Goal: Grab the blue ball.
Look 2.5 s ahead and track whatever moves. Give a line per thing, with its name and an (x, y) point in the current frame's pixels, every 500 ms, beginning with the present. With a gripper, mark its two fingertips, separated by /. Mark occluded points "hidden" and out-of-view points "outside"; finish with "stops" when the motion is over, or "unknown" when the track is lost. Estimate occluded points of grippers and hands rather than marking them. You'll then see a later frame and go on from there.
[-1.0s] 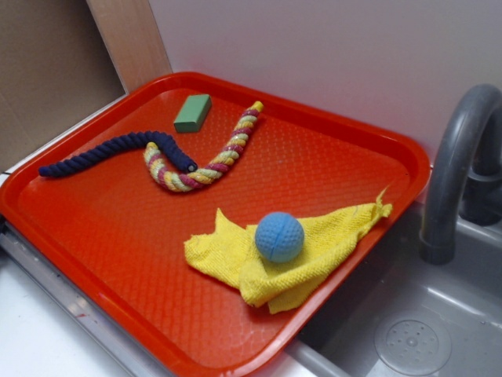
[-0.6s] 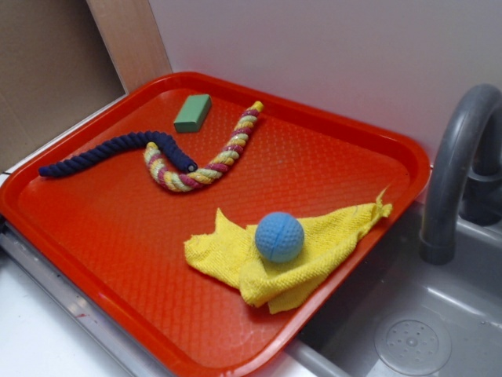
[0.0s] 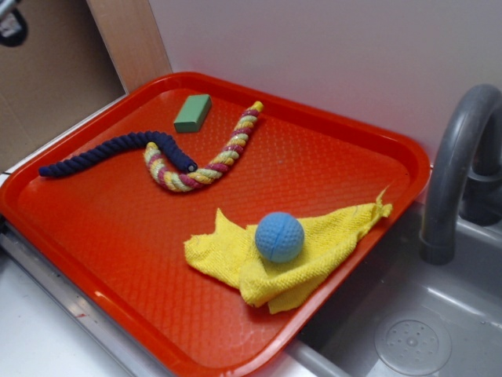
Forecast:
blue ball: (279, 237) (279, 237) (279, 237) (278, 247) (263, 215) (245, 172)
yellow cloth: (284, 254) (284, 254) (284, 254) (281, 252) (268, 238) (251, 221)
robot's right gripper: outside/(6, 28) (124, 85)/(156, 95) (234, 169)/(267, 201) (265, 220)/(294, 262) (275, 242)/(294, 278) (251, 183)/(268, 198)

